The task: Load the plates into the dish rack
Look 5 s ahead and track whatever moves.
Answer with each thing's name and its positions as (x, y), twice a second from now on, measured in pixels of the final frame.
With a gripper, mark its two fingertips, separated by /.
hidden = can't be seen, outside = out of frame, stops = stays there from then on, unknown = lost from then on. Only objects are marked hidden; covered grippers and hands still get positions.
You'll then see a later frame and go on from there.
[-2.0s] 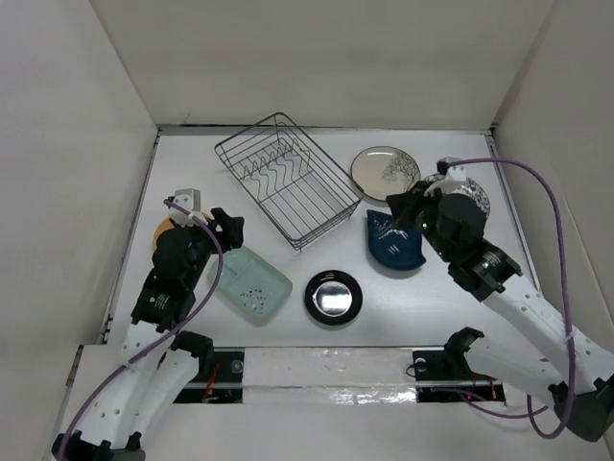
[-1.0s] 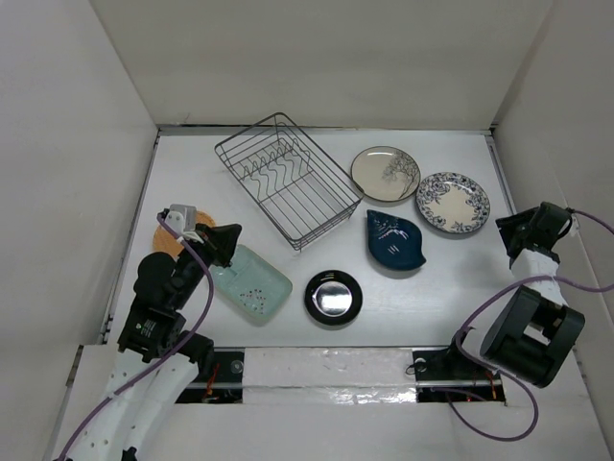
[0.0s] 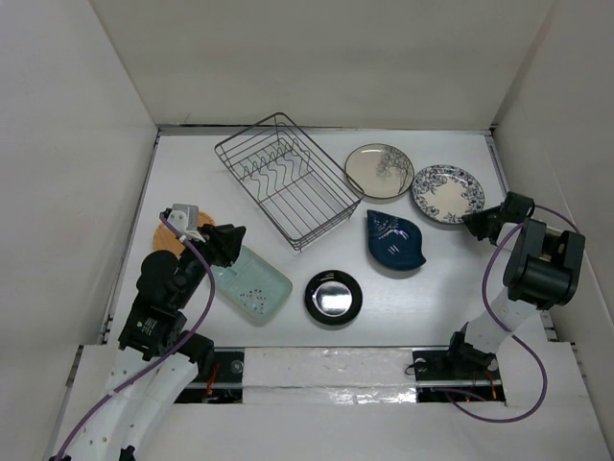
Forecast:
blue floral-rimmed plate: (448, 194) (472, 193) (377, 96) (307, 110) (306, 120) hidden (297, 141) stops
cream plate with tree pattern: (379, 171) (378, 171) (378, 171) (378, 171) (378, 171) (378, 171) (378, 171) (378, 171) (378, 171) (382, 160) (376, 125)
robot's right gripper: (463, 216)/(463, 218) (487, 211)/(487, 211) (412, 105)/(412, 105) (334, 102)/(334, 102) (325, 116)/(325, 116) (311, 136)/(311, 136) (341, 128)/(347, 127) (408, 171)/(422, 182) (400, 177)/(403, 183) (407, 184)/(407, 184) (404, 121)/(404, 121)

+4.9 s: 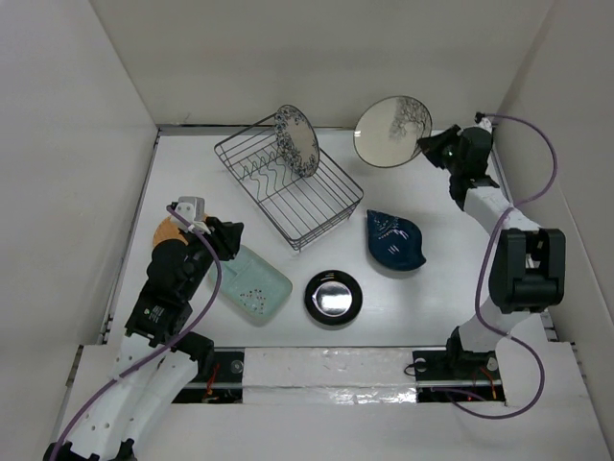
cream plate with tree pattern: (392, 132) (330, 108) (299, 121) (291, 134) (291, 129) (294, 129) (295, 131) (295, 131) (291, 140) stops
robot's right gripper: (417, 140)/(417, 140) (358, 102)/(358, 102) (319, 112)/(319, 112) (304, 120)/(304, 120) (305, 114)/(305, 114) (305, 120)/(305, 120) (310, 122)/(310, 122) (310, 121)/(310, 121) (306, 129)/(306, 129) (296, 142)/(306, 138) (363, 142)/(363, 142)

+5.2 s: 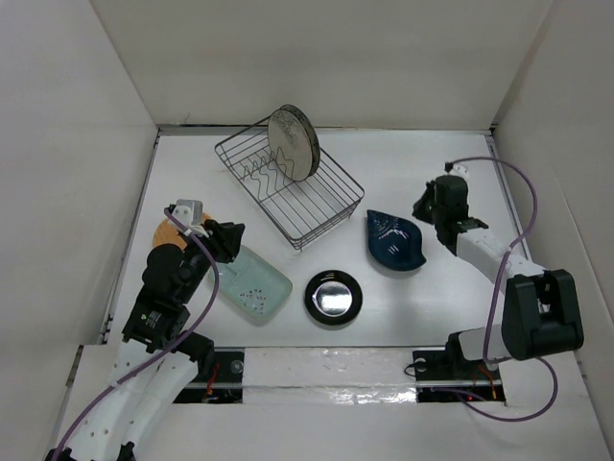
dark blue leaf-shaped plate: (395, 240) (395, 240) (390, 217) (379, 174) (313, 133) (281, 133) (276, 137) hidden (278, 149) (279, 152) (276, 159)
robot's left gripper: (233, 223)/(242, 223) (234, 222)/(243, 223) (233, 222)/(242, 223) (234, 222)/(243, 223) (228, 221)/(230, 221) (218, 219)/(228, 219) stops
robot's right gripper: (412, 204)/(412, 204) (411, 237)/(424, 245) (414, 232)/(414, 232) (424, 203)/(424, 203) (335, 113)/(335, 113) (303, 122)/(303, 122) (292, 122)/(292, 122) (293, 118)/(293, 118) (292, 125)/(292, 125) (283, 134)/(283, 134) (276, 148)/(284, 144)

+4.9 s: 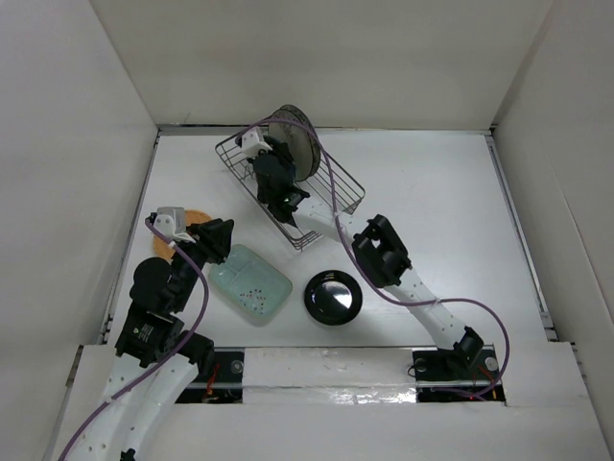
pale green rectangular plate: (249, 281) (249, 281) (249, 281) (249, 281) (249, 282) (245, 288) (246, 291) (249, 291) (260, 244) (260, 165) (263, 154)
robot's right gripper: (277, 146)/(284, 143) (270, 139)/(287, 131) (301, 222)/(301, 222) (283, 269)/(294, 263) (279, 289)/(286, 286) (273, 303)/(286, 294) (267, 286)/(275, 281) (274, 291)/(274, 291) (283, 237)/(283, 237) (281, 143)/(281, 143) (281, 140)/(281, 140)

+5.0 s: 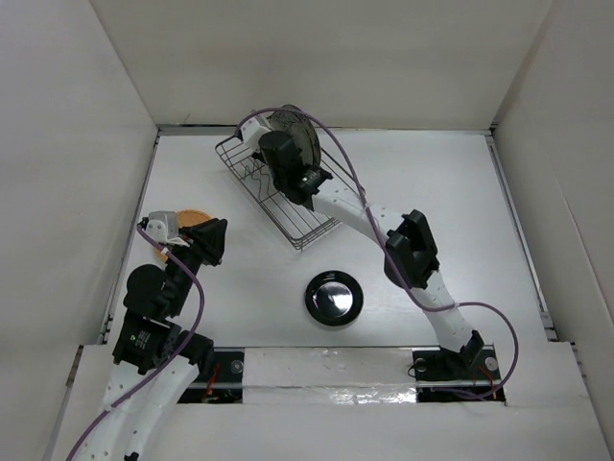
pale green rectangular plate: (263, 154) (265, 137) (263, 151) (267, 147) (274, 161) stops
small glossy black plate: (333, 298) (333, 298) (333, 298) (333, 298) (333, 298) (333, 298) (333, 298) (331, 298) (322, 300) (303, 259) (279, 175)
robot's left gripper: (217, 218)/(224, 218) (218, 218)/(225, 219) (220, 219)/(226, 219) (219, 219)/(225, 219) (218, 220)/(225, 221) (218, 220)/(225, 221) (224, 219)/(231, 220) (232, 219)/(235, 220) (231, 219)/(237, 220) (227, 219)/(234, 220) (225, 219)/(232, 220)
robot's right gripper: (282, 140)/(282, 140) (276, 132)/(276, 132) (270, 145)/(270, 145) (273, 139)/(273, 139) (277, 154)/(277, 154) (283, 154)/(283, 154) (300, 154)/(301, 154) (352, 265)/(367, 262) (341, 289)/(341, 289) (329, 263)/(329, 263) (297, 131)/(297, 131)

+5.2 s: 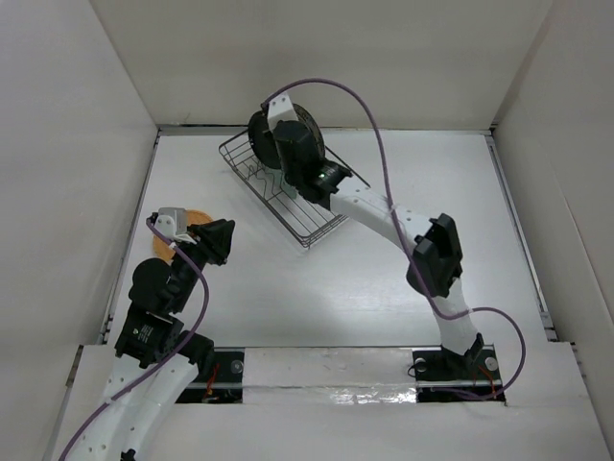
small glossy black plate: (270, 139) (271, 154) (271, 166) stops
orange woven plate: (184, 238) (184, 238) (184, 238) (184, 238) (184, 238) (184, 238) (183, 235) (187, 232) (216, 194) (248, 149) (258, 157)
robot's left gripper: (225, 219)/(232, 220) (225, 219)/(232, 220) (224, 219)/(231, 219) (221, 218)/(229, 218) (214, 216)/(217, 216) (203, 217)/(208, 217) (206, 220)/(210, 220) (206, 220)/(211, 220) (198, 219)/(203, 219) (206, 217)/(211, 217) (209, 216)/(215, 216)
robot's right gripper: (288, 130)/(288, 130) (279, 142)/(279, 142) (278, 157)/(278, 157) (269, 163)/(281, 157) (220, 186)/(220, 186) (212, 249)/(227, 246) (202, 244)/(212, 245) (215, 244)/(215, 244) (227, 198)/(227, 198) (274, 151)/(274, 151) (273, 167)/(273, 167)

